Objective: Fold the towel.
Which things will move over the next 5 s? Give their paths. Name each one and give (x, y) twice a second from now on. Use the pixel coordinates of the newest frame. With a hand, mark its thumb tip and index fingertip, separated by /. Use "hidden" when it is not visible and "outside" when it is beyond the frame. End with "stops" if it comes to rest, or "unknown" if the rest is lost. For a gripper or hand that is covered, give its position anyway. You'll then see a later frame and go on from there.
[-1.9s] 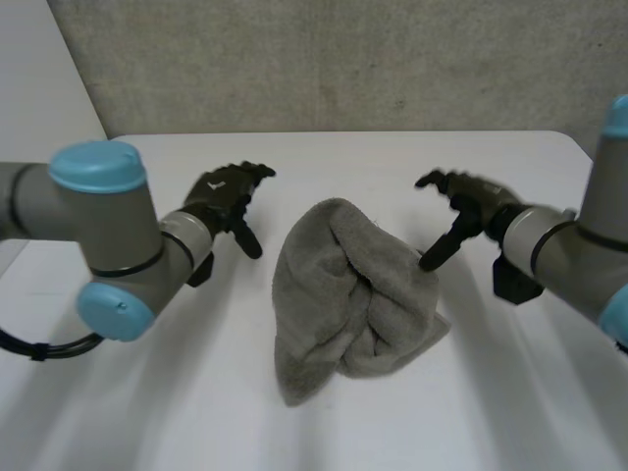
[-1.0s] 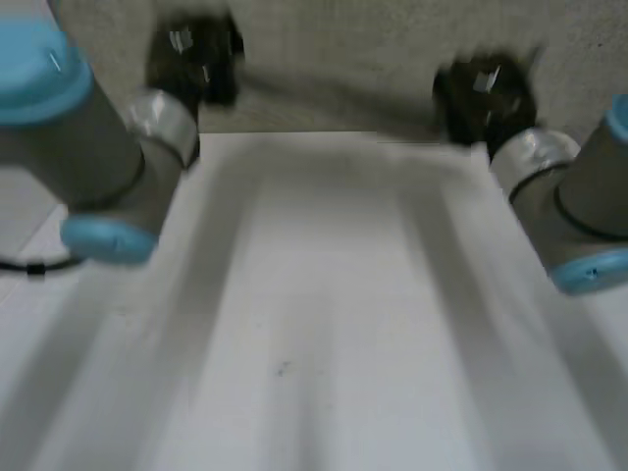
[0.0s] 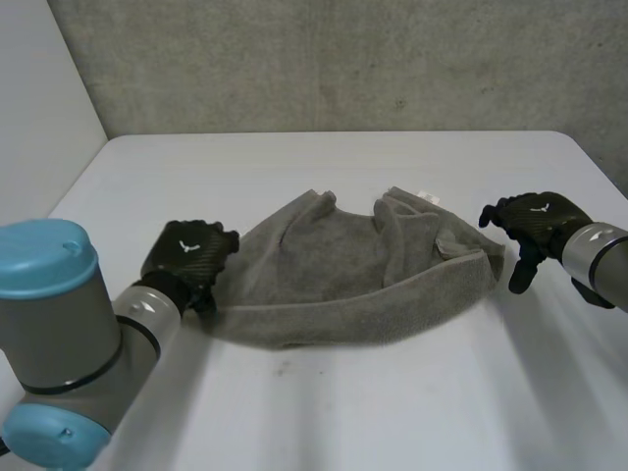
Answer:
grey towel: (351, 275) (350, 275) (350, 275) (349, 275) (352, 251) (350, 245) (334, 181) (334, 184) (349, 246) stops
left black-gloved robot hand: (210, 312)/(235, 247) (210, 320)/(235, 271) (211, 327)/(234, 295) (202, 325)/(221, 299) (172, 245)/(191, 222) (173, 185)/(193, 163) (162, 134)/(180, 113) (156, 171)/(172, 151) (162, 251)/(177, 229) (164, 258)/(179, 238) (164, 263)/(178, 243)
right black-gloved robot hand: (516, 288)/(483, 224) (503, 295)/(466, 239) (489, 302)/(450, 255) (485, 286)/(456, 260) (515, 219)/(487, 200) (518, 183)/(489, 160) (507, 151)/(481, 124) (504, 201)/(470, 154) (505, 291)/(455, 223) (489, 310)/(431, 265) (483, 314)/(432, 290)

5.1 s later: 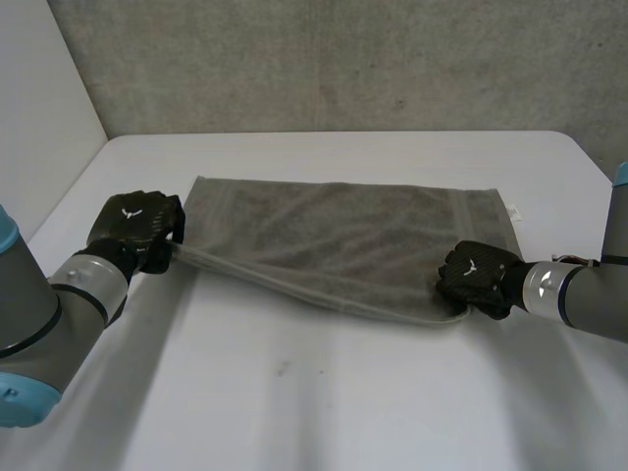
grey towel: (350, 245) (350, 246) (334, 222) (315, 224) (322, 273) (330, 257) (337, 240) (341, 234) stops
left black-gloved robot hand: (163, 263)/(178, 242) (160, 264)/(175, 244) (133, 218)/(151, 193) (115, 164)/(136, 139) (150, 199)/(166, 182) (157, 222)/(172, 204) (164, 245)/(178, 227) (166, 255)/(180, 236) stops
right black-gloved robot hand: (485, 310)/(441, 289) (495, 314)/(443, 282) (527, 231)/(484, 205) (575, 153)/(540, 126) (559, 216)/(525, 186) (532, 247)/(502, 212) (506, 277)/(478, 238) (498, 301)/(472, 262) (501, 321)/(477, 284) (495, 309)/(472, 275) (489, 297)/(467, 267)

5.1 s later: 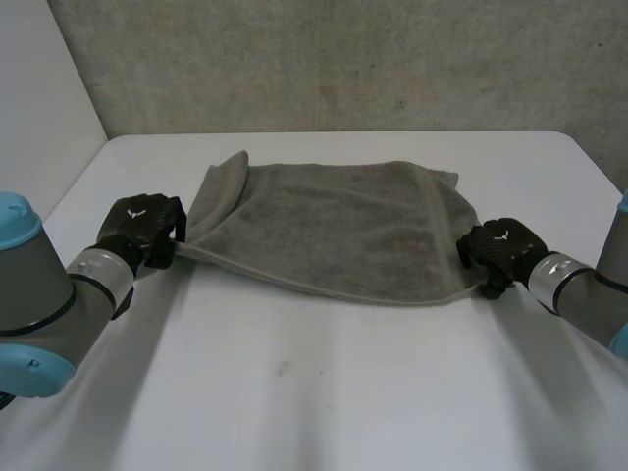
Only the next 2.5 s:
grey towel: (337, 231) (337, 231) (336, 230) (336, 225) (343, 246) (349, 283)
left black-gloved robot hand: (167, 259)/(181, 240) (167, 259)/(181, 241) (167, 260)/(181, 242) (165, 268)/(179, 250) (146, 317)/(166, 293) (122, 371)/(149, 340)
right black-gloved robot hand: (488, 294)/(466, 265) (492, 298)/(471, 270) (492, 290)/(470, 266) (508, 270)/(489, 254) (558, 276)/(538, 263) (597, 311)/(573, 298)

